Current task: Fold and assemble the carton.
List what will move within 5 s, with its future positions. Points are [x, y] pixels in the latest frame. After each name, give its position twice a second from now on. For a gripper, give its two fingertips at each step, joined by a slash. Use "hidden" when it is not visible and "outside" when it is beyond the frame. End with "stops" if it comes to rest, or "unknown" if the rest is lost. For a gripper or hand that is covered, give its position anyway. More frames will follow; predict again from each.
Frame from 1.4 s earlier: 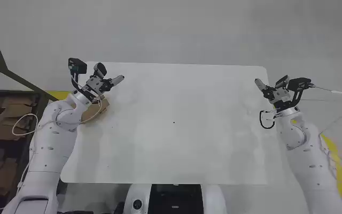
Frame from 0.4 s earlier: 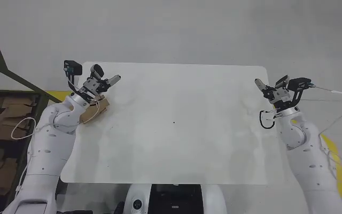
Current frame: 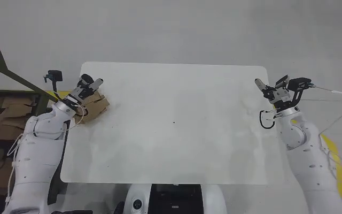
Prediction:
brown cardboard carton: [85, 106] [85, 106] [85, 106] [85, 106] [85, 106] [85, 106] [85, 106] [85, 106] [81, 100] [84, 95] [112, 100]
robot's left gripper: [90, 77]/[102, 80] [66, 91]/[64, 88] [60, 96]/[54, 91] [54, 99]/[49, 92] [41, 115]/[31, 104] [56, 121]/[52, 108] [62, 116]/[60, 105] [65, 110]/[64, 108] [54, 99]/[53, 99] [50, 83]/[50, 83] [85, 78]/[85, 78]

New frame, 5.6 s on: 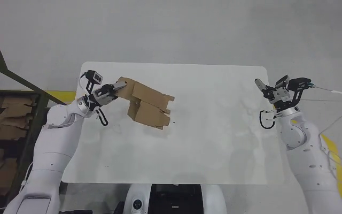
brown cardboard carton: [146, 104] [170, 111] [185, 121] stops
robot's left gripper: [127, 83]/[127, 83] [155, 85]/[155, 84] [174, 94]/[173, 93] stops
robot's right gripper: [255, 81]/[279, 76] [255, 81]/[279, 76] [255, 81]/[279, 76] [255, 81]/[279, 76] [255, 81]/[279, 76] [255, 81]/[279, 76] [255, 81]/[279, 76] [247, 86]/[270, 79] [235, 105]/[241, 92] [223, 121]/[218, 108] [211, 129]/[204, 118]

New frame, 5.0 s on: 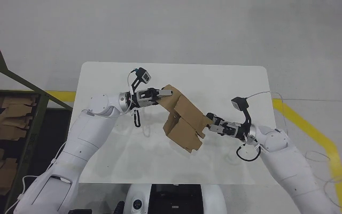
brown cardboard carton: [185, 120] [186, 120] [186, 120] [199, 110] [198, 93] [197, 89] [195, 89] [192, 92] [190, 91] [182, 98] [181, 117]
robot's left gripper: [173, 93]/[173, 93] [173, 93]/[173, 93] [173, 93]/[173, 93] [173, 99]/[166, 87] [172, 100]/[164, 86] [172, 100]/[164, 86] [176, 103]/[172, 90] [181, 104]/[181, 94] [183, 97]/[183, 97] [172, 99]/[172, 99] [172, 119]/[172, 118]
robot's right gripper: [211, 129]/[204, 118] [198, 124]/[196, 123] [200, 121]/[200, 120] [212, 112]/[212, 112] [210, 98]/[210, 98] [209, 94]/[209, 94] [207, 94]/[207, 94] [202, 99]/[202, 99] [202, 99]/[201, 100] [219, 97]/[210, 107] [215, 106]/[205, 116]

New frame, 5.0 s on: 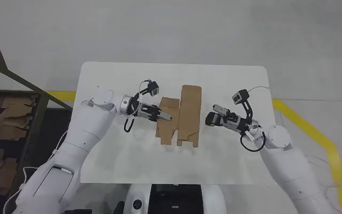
brown cardboard carton: [181, 117] [190, 126] [191, 123] [197, 109] [199, 105] [202, 102] [202, 102] [204, 102] [206, 99] stops
robot's left gripper: [172, 119]/[172, 118] [180, 126]/[180, 126] [180, 118]/[180, 117] [172, 106]/[163, 94] [173, 109]/[166, 95] [174, 108]/[167, 94] [174, 103]/[168, 90] [176, 102]/[170, 88] [176, 100]/[170, 87] [176, 96]/[172, 85] [177, 96]/[175, 86]
robot's right gripper: [215, 106]/[205, 116] [205, 110]/[198, 117] [199, 114]/[199, 114] [211, 102]/[210, 103] [208, 103]/[208, 103] [210, 103]/[210, 103] [210, 102]/[210, 102] stops

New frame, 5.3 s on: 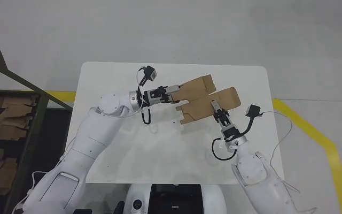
brown cardboard carton: [205, 99] [204, 99] [204, 99] [204, 98] [196, 99] [192, 105] [194, 113] [196, 119] stops
robot's left gripper: [179, 96]/[178, 87] [181, 95]/[182, 90] [182, 94]/[182, 92] [182, 94]/[182, 94] [180, 93]/[180, 93] [180, 102]/[180, 102] [184, 112]/[184, 112] [188, 116]/[188, 116] stops
robot's right gripper: [212, 100]/[212, 100] [212, 100]/[212, 100] [212, 100]/[212, 100] [212, 100]/[212, 100] [228, 95]/[226, 100] [238, 99]/[228, 101] [233, 110]/[215, 112] [223, 110]/[209, 112] [225, 109]/[213, 109] [218, 111]/[209, 111] [211, 115]/[203, 117]

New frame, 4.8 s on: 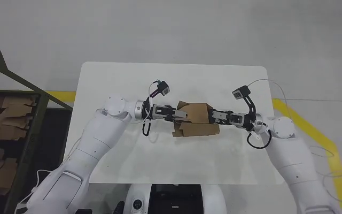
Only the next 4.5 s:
brown cardboard carton: [196, 120] [198, 124] [197, 126] [201, 125] [200, 124] [199, 124] [198, 124] [198, 123] [194, 129] [194, 130]
robot's left gripper: [187, 115]/[187, 115] [188, 119]/[188, 119] [187, 121]/[187, 121] [185, 122]/[183, 116] [186, 119]/[181, 111] [191, 118]/[186, 111] [190, 114]/[186, 108] [183, 107]/[176, 98] stops
robot's right gripper: [214, 114]/[206, 115] [207, 115]/[202, 117] [202, 120]/[202, 120] [203, 119]/[203, 119] [201, 117]/[201, 117] [196, 118]/[196, 118] [197, 117]/[197, 117] [201, 115]/[200, 115] [196, 126]/[196, 126] [193, 127]/[193, 127]

